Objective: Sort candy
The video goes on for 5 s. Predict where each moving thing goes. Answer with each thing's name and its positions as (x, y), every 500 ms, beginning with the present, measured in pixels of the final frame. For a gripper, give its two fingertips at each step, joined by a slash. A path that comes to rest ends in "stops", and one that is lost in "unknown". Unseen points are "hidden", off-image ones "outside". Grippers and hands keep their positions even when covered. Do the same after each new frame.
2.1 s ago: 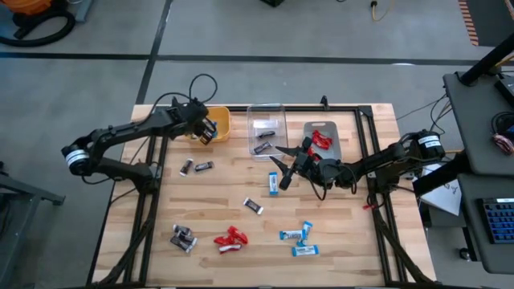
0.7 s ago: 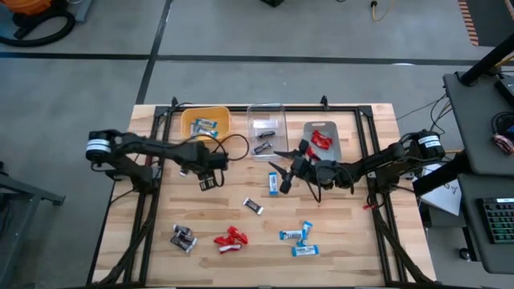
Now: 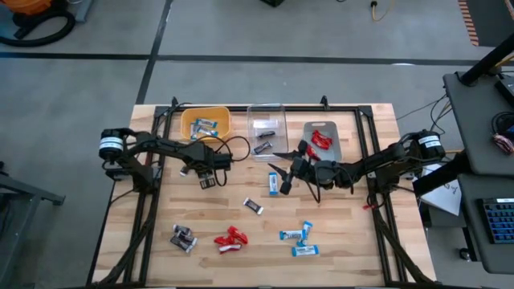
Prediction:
dark brown candy bar: hidden hidden (236, 170) (255, 169) (264, 169) (264, 173) (263, 177) (263, 178) (254, 165) (267, 129) (263, 135)
robot's left gripper: (203, 163)/(204, 168) (209, 173)/(209, 173) (232, 172)/(232, 172) (255, 169)/(255, 169) (263, 170)/(263, 170) (262, 175)/(262, 175) (260, 178)/(260, 178) (260, 178)/(260, 178) (247, 163)/(247, 165) (214, 159)/(215, 161) (199, 164)/(200, 166)
robot's right gripper: (268, 163)/(272, 154) (269, 163)/(273, 155) (266, 176)/(268, 167) (265, 173)/(267, 163) (265, 173)/(267, 164) (266, 177)/(267, 168) (264, 180)/(264, 174) (264, 179)/(264, 178) (262, 162)/(262, 161) (273, 126)/(273, 126) (270, 131)/(271, 131)

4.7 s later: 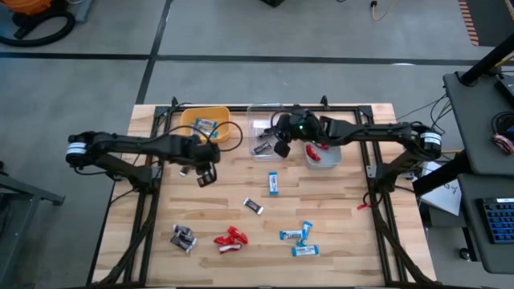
dark brown candy bar: (265, 132) (262, 137) (262, 139) (266, 145) (269, 150) (271, 151) hidden hidden hidden hidden (271, 151)
dark brown candy bar: (182, 230) (182, 230) (182, 230) (182, 230) (182, 230) (182, 230) hidden hidden hidden hidden (239, 174)
robot's left gripper: (207, 162)/(208, 164) (193, 163)/(194, 165) (190, 161)/(195, 166) (190, 162)/(195, 169) (191, 183)/(194, 190) (184, 218)/(183, 226) (187, 225)/(187, 232) (187, 225)/(187, 232) (188, 228)/(188, 228) (202, 215)/(202, 215) (231, 188)/(231, 188)
robot's right gripper: (272, 129)/(272, 128) (269, 131)/(270, 130) (270, 132)/(271, 132) (270, 132)/(271, 131) (268, 137)/(272, 128) (265, 144)/(269, 135) (264, 151)/(267, 141) (264, 151)/(267, 142) (264, 151)/(267, 142) (263, 157)/(265, 147) (255, 179)/(254, 167)

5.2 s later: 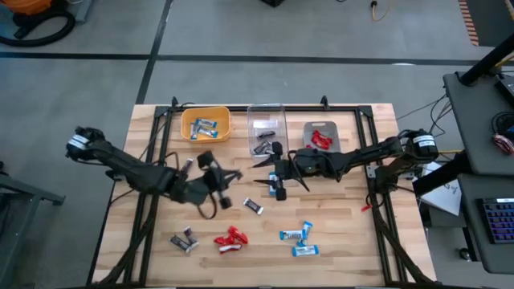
dark brown candy bar: (239, 174) (255, 165) (256, 164) (257, 152) (261, 140) (261, 142) hidden (279, 141) stops
robot's left gripper: (239, 171)/(239, 171) (255, 162)/(255, 162) (256, 161)/(256, 161) (243, 153)/(245, 156) (211, 160)/(213, 162) (210, 163)/(211, 166) (219, 170)/(220, 172) (233, 192)/(233, 194) (229, 199)/(229, 201) stops
robot's right gripper: (254, 179)/(253, 167) (253, 170)/(255, 159) (254, 165)/(254, 164) (257, 149)/(257, 148) (268, 131)/(268, 130) (267, 133)/(269, 130) (268, 136)/(273, 129) (268, 177)/(273, 169) (278, 199)/(284, 192) (275, 195)/(281, 189) (272, 190)/(280, 185)

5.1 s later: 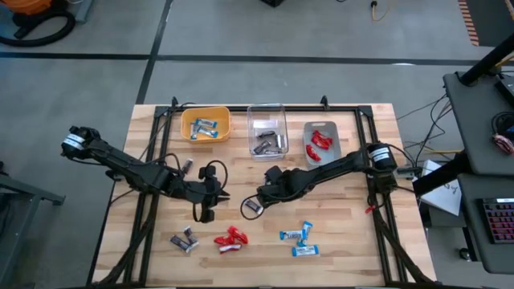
blue and white candy bar: hidden hidden hidden hidden hidden (252, 188) (240, 195) (241, 195) (235, 184) (219, 159) hidden
robot's left gripper: (229, 196)/(229, 198) (229, 195)/(229, 197) (228, 195)/(228, 197) (228, 195)/(228, 197) (231, 204)/(230, 206) (235, 190)/(234, 198) (242, 188)/(241, 198) (244, 194)/(244, 195) (235, 186)/(235, 187) (208, 151)/(208, 151) (195, 127)/(195, 127)
robot's right gripper: (271, 188)/(278, 183) (268, 184)/(277, 180) (268, 184)/(277, 180) (269, 184)/(274, 181) (267, 184)/(270, 182) (257, 190)/(259, 188) (246, 197)/(248, 195) (246, 195)/(247, 193) (247, 186)/(251, 178) (252, 172)/(256, 163) (260, 174)/(264, 165)

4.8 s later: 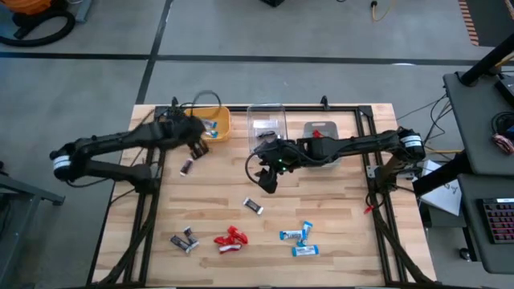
blue and white candy bar: (292, 234) (292, 234) (292, 234) (292, 234) hidden hidden hidden hidden hidden (267, 212) (256, 207)
robot's left gripper: (197, 132)/(197, 133) (195, 127)/(195, 128) (195, 125)/(199, 128) (212, 132)/(215, 137) (228, 154)/(229, 160) (231, 163)/(231, 169) (231, 163)/(232, 169) (231, 162)/(232, 169) (232, 168)/(232, 174) (242, 193)/(240, 200) (248, 199)/(245, 205)
robot's right gripper: (256, 173)/(260, 164) (262, 174)/(266, 166) (267, 177)/(271, 169) (279, 200)/(281, 190) (288, 219)/(289, 208) (292, 233)/(293, 222) (296, 241)/(296, 230) (295, 239)/(296, 232) (287, 233)/(287, 230) (274, 217)/(274, 214) (261, 213)/(261, 210)

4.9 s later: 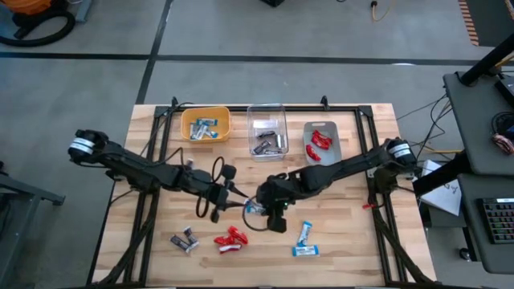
blue and white candy bar: (256, 208) (254, 205) (252, 197) (245, 182) (222, 147) hidden hidden hidden (198, 127) stops
robot's left gripper: (247, 198)/(245, 205) (248, 199)/(246, 205) (247, 202)/(247, 202) (242, 180)/(242, 180) (214, 141)/(214, 141) (196, 124)/(196, 124) (198, 122)/(200, 123) (202, 125)/(205, 128) (221, 146)/(223, 150) (227, 153)/(229, 158) (227, 154)/(229, 158)
robot's right gripper: (262, 214)/(262, 211) (256, 207)/(256, 204) (254, 205)/(254, 201) (262, 194)/(263, 185) (265, 185)/(267, 175) (265, 185)/(267, 175) (264, 182)/(267, 172) (262, 195)/(263, 185) (257, 206)/(258, 196) (254, 209)/(255, 199) (253, 211)/(255, 201)

